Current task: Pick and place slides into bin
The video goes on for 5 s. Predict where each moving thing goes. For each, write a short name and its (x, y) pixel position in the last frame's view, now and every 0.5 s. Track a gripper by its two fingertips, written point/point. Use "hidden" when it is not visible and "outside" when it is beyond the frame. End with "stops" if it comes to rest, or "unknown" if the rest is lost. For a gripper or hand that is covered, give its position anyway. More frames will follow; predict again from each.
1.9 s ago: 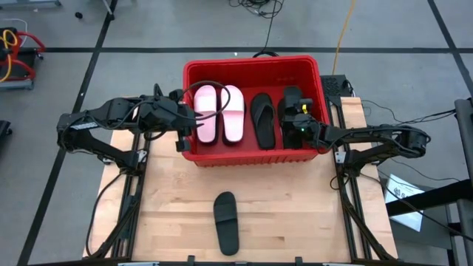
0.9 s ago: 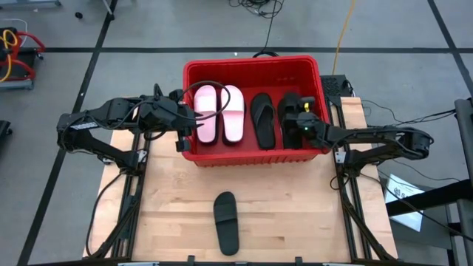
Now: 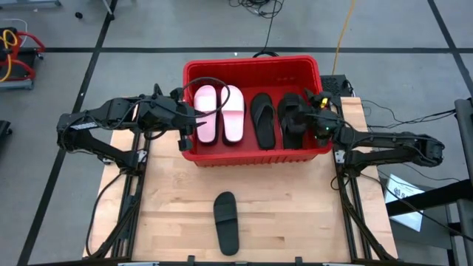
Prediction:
robot's right gripper: (299, 93)/(304, 88) (283, 95)/(289, 88) (289, 116)/(293, 110) (292, 127)/(296, 121) (295, 135)/(298, 129) (294, 137)/(297, 131) (296, 134)/(299, 128) (291, 117)/(294, 110) (287, 113)/(288, 106) (291, 112)/(291, 104) (292, 106)/(292, 105)

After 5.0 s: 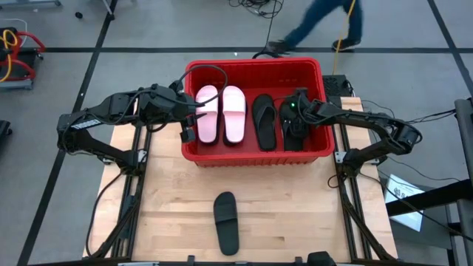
robot's right gripper: (292, 106)/(292, 105) (296, 103)/(296, 103) (296, 111)/(296, 111) (296, 113)/(296, 113) (295, 116)/(296, 111) (295, 115)/(296, 109) (293, 121)/(295, 115) (294, 129)/(294, 122) (297, 131)/(297, 125) (297, 130)/(298, 123) (296, 123)/(298, 117)

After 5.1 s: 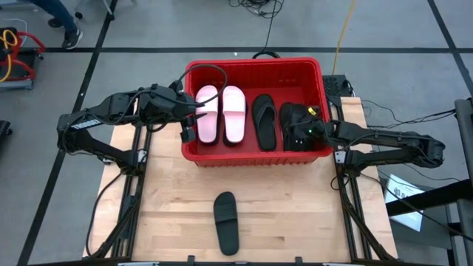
robot's left gripper: (204, 106)/(206, 114) (204, 106)/(206, 114) (204, 106)/(206, 114) (204, 106)/(206, 114) (200, 120)/(202, 127) (198, 159)/(201, 165) (206, 202)/(206, 208) (205, 200)/(205, 205) (217, 205)/(216, 210) (218, 207)/(218, 212) (218, 212)/(218, 216)
robot's right gripper: (296, 127)/(297, 120) (296, 130)/(296, 123) (295, 128)/(296, 122) (289, 113)/(292, 106) (286, 112)/(290, 104) (291, 119)/(294, 110) (290, 138)/(290, 130) (291, 142)/(290, 133) stops

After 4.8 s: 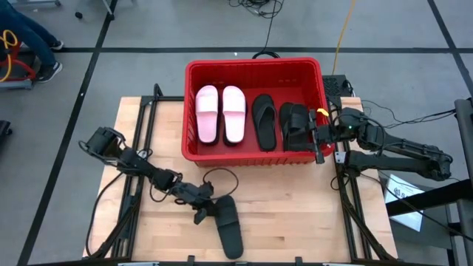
black slide sandal: (228, 226) (229, 226) (230, 228) (230, 228) (231, 228) (231, 228) (234, 228) (237, 228) (238, 228) (235, 224) (231, 209)
robot's left gripper: (218, 211)/(218, 216) (218, 212)/(218, 216) (217, 215)/(217, 216) (218, 213)/(218, 216) (218, 214)/(218, 218) (217, 215)/(217, 220) (222, 218)/(222, 222) (228, 220)/(227, 223) (227, 222)/(227, 222) (223, 219)/(223, 219) (215, 211)/(215, 211)

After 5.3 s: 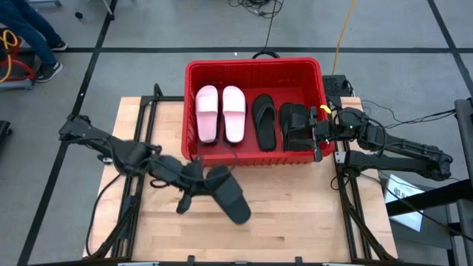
black slide sandal: (228, 194) (236, 141) (251, 117) (265, 115) (268, 119) (267, 120) (267, 121) (269, 124) stops
robot's left gripper: (215, 195)/(215, 195) (220, 139)/(220, 139) (241, 117)/(241, 117) (253, 112)/(253, 112) (256, 122)/(256, 122) (258, 119)/(258, 119) (258, 114)/(258, 114) (260, 105)/(258, 111) (257, 102)/(257, 102) (233, 102)/(233, 102) (201, 114)/(201, 114)
robot's right gripper: (290, 139)/(289, 131) (289, 137)/(289, 128) (286, 125)/(287, 117) (287, 120)/(289, 112) (288, 116)/(290, 109) (287, 117)/(290, 109) (287, 117)/(290, 109) (287, 117)/(290, 109) (292, 110)/(293, 107) (303, 125)/(303, 125) (325, 163)/(325, 163)

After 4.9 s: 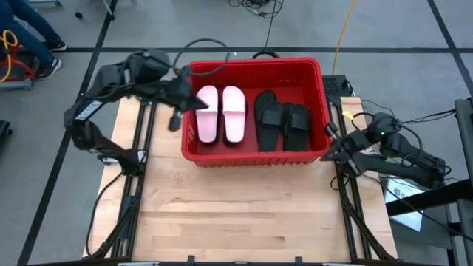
robot's left gripper: (208, 108)/(208, 108) (186, 131)/(186, 132) (169, 140)/(169, 140) (163, 146)/(163, 147) (165, 153)/(164, 153) (167, 158)/(166, 159) (168, 161)/(168, 161) (166, 167)/(166, 167) (170, 177)/(170, 178) (165, 189)/(165, 189) (163, 192)/(162, 193)
robot's right gripper: (320, 158)/(320, 158) (343, 182)/(343, 182) (356, 190)/(356, 190) (354, 191)/(354, 191) (356, 195)/(356, 195) (357, 194)/(357, 194) (338, 179)/(338, 179) (351, 194)/(351, 194) (350, 201)/(350, 201) (347, 207)/(347, 207) (347, 209)/(347, 209)

